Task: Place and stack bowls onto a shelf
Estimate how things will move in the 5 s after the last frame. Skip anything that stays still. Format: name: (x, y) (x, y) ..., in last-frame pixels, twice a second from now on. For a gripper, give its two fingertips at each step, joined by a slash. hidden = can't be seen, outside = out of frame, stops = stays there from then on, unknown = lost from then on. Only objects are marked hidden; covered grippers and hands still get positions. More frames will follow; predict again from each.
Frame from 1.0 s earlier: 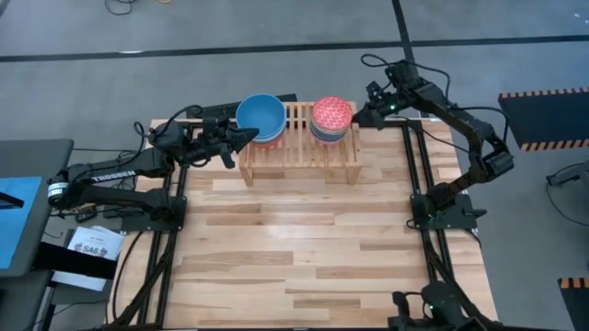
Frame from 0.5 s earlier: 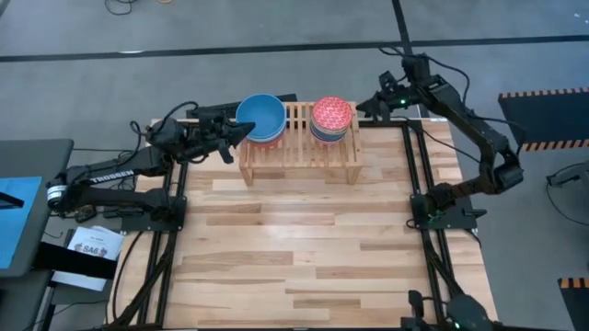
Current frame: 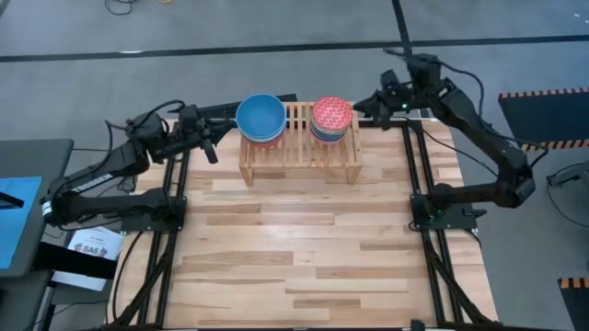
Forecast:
robot's left gripper: (236, 121)/(236, 121) (235, 134)/(235, 134) (236, 142)/(236, 142) (236, 142)/(236, 142) (236, 139)/(236, 139) (239, 145)/(239, 145) (249, 168)/(249, 168) (240, 183)/(240, 183) (221, 190)/(221, 190) (229, 199)/(229, 199) (231, 198)/(231, 198)
robot's right gripper: (354, 106)/(354, 105) (325, 103)/(325, 103) (310, 101)/(310, 101) (304, 137)/(304, 137) (334, 154)/(335, 152) (346, 155)/(346, 155) (349, 158)/(349, 158) (350, 166)/(350, 165) (350, 166)/(350, 166) (350, 170)/(350, 170) (356, 187)/(356, 187)

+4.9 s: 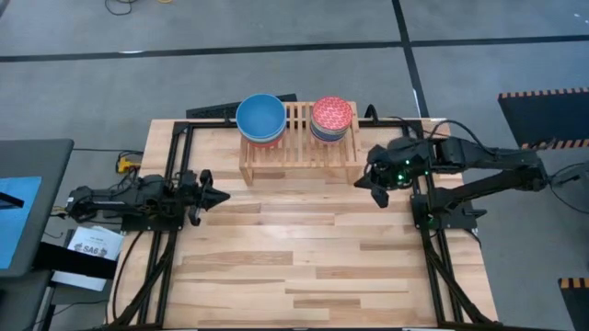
robot's right gripper: (354, 185)/(354, 185) (365, 191)/(365, 191) (376, 195)/(376, 195) (372, 200)/(372, 200) (370, 207)/(370, 206) stops

